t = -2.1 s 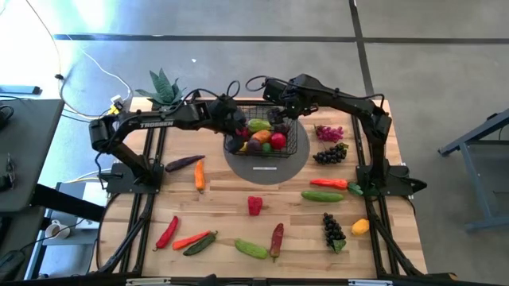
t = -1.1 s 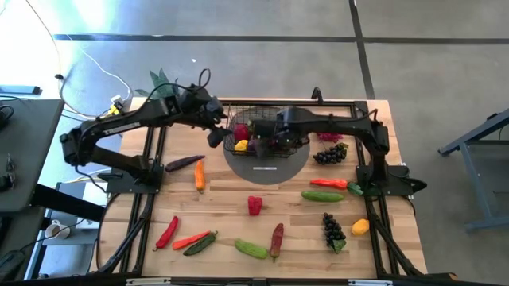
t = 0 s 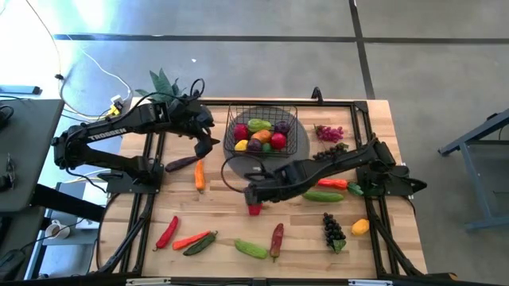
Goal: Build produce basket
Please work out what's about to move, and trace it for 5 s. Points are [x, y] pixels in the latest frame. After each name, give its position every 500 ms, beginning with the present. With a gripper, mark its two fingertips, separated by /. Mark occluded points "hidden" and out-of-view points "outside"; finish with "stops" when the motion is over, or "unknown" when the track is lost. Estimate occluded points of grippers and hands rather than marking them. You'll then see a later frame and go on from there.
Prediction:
red bell pepper: [254, 205] [254, 205] [254, 205] [254, 205] [254, 205] [254, 202] [253, 198] [253, 195] hidden [270, 131] [274, 130]
robot's left gripper: [214, 126]/[219, 141] [202, 133]/[208, 147] [189, 139]/[198, 153] [186, 142]/[195, 156] [186, 140]/[195, 154] [187, 140]/[195, 155] [187, 139]/[195, 155] [189, 140]/[195, 156] [189, 141]/[195, 157] [189, 141]/[197, 156] [189, 140]/[197, 154]
robot's right gripper: [254, 197]/[274, 192] [241, 201]/[260, 195] [232, 203]/[249, 197] [237, 207]/[256, 204] [242, 209]/[261, 209] [246, 207]/[262, 207] [250, 205]/[260, 204] [253, 191]/[263, 190] [260, 156]/[270, 153] [270, 133]/[277, 125] [276, 134]/[279, 125]

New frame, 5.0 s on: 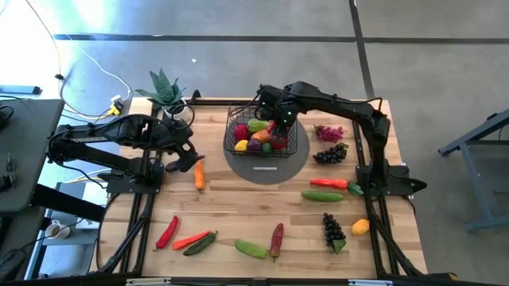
red bell pepper: [274, 130] [276, 143] [275, 144] [276, 146] [277, 147] hidden [277, 147] stops
robot's right gripper: [276, 134]/[279, 125] [275, 143]/[277, 134] [274, 141]/[277, 130] [275, 144]/[283, 130] [276, 148]/[287, 134] [281, 168]/[293, 153] [283, 188]/[296, 173] [306, 201]/[316, 184] [344, 216]/[348, 197] [363, 226]/[358, 206] [370, 235]/[362, 216]

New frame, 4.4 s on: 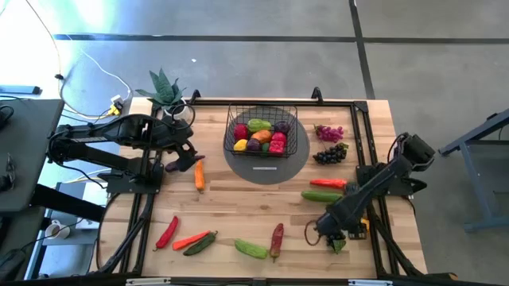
yellow lemon: [360, 227] hidden hidden hidden hidden hidden hidden hidden [278, 132] [281, 116] [272, 126]
robot's right gripper: [361, 223]/[358, 203] [370, 234]/[361, 216] [366, 238]/[360, 219] [364, 237]/[361, 225] [364, 244]/[361, 234] [329, 241]/[332, 231] [295, 205]/[301, 197] [275, 167]/[282, 161] [276, 138]/[283, 131] [279, 123]/[285, 117] [280, 118]/[287, 110]

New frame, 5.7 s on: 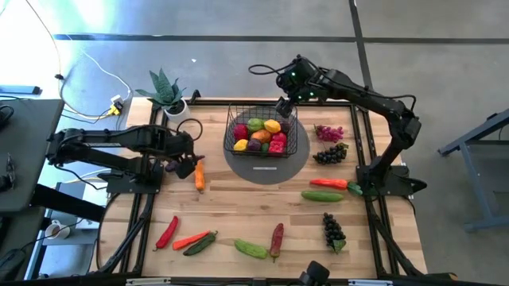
purple eggplant: [184, 163] [184, 163] [184, 163] [184, 163] [184, 163] [188, 158] [194, 152] [208, 141] [228, 125] [238, 122] [244, 127]
robot's left gripper: [180, 151]/[189, 164] [176, 149]/[185, 162] [177, 153]/[183, 167] [176, 158]/[181, 172] [177, 161]/[181, 172] [178, 161]/[179, 166] [182, 158]/[185, 163] [207, 143]/[210, 148] [229, 127]/[231, 132] [240, 123]/[243, 127] [241, 125]/[245, 128]
robot's right gripper: [276, 103]/[284, 93] [277, 104]/[284, 94] [277, 104]/[285, 95] [277, 104]/[285, 95] [280, 107]/[288, 98] [279, 111]/[287, 102] [278, 123]/[286, 114] [282, 141]/[291, 133] [291, 155]/[301, 145] [300, 161]/[311, 150] [307, 161]/[317, 150]

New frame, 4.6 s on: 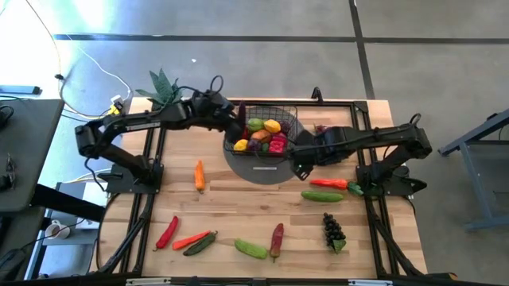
purple eggplant: [239, 122] [244, 128] [248, 132] stops
green cucumber: [322, 196] [322, 196] [322, 196] [322, 196] [322, 196] [315, 194] [303, 190] [290, 187] [268, 164] [254, 140] [248, 124]
robot's left gripper: [240, 124]/[243, 128] [240, 125]/[245, 129] [237, 122]/[244, 126] [242, 111]/[248, 117] [239, 102]/[245, 110] [237, 98]/[243, 106] [236, 98]/[243, 106] [226, 95]/[233, 103] [208, 99]/[215, 109] [200, 115]/[208, 124] [198, 117]/[205, 126]
robot's right gripper: [303, 160]/[313, 149] [307, 161]/[317, 150] [316, 182]/[323, 169] [323, 200]/[328, 187] [320, 205]/[322, 193] [323, 204]/[325, 193] [315, 203]/[317, 198] [295, 201]/[297, 197] [268, 173]/[270, 169] [248, 145]/[251, 143] [242, 126]/[244, 125]

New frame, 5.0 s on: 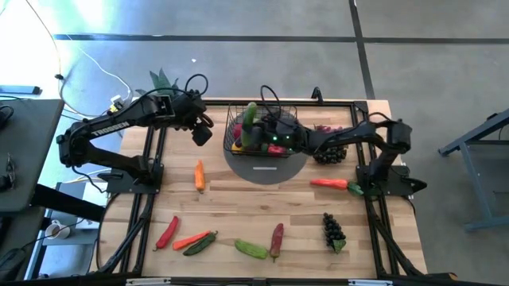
green cucumber: [248, 124] [243, 122] [239, 122] [239, 123] [237, 126] [234, 129] stops
robot's left gripper: [198, 117]/[205, 126] [200, 115]/[208, 124] [200, 114]/[208, 123] [200, 114]/[208, 123] [200, 115]/[208, 123] [202, 118]/[209, 127] [201, 119]/[208, 128] [192, 138]/[201, 144] [187, 157]/[198, 159] [191, 169]/[201, 169] [193, 177]/[204, 175]
robot's right gripper: [242, 126]/[244, 125] [237, 123]/[239, 123] [235, 123]/[238, 122] [234, 126]/[239, 124] [234, 124]/[240, 123] [235, 126]/[241, 125] [240, 112]/[247, 112] [246, 118]/[252, 113] [257, 121]/[263, 114] [263, 127]/[268, 119] [263, 127]/[268, 119]

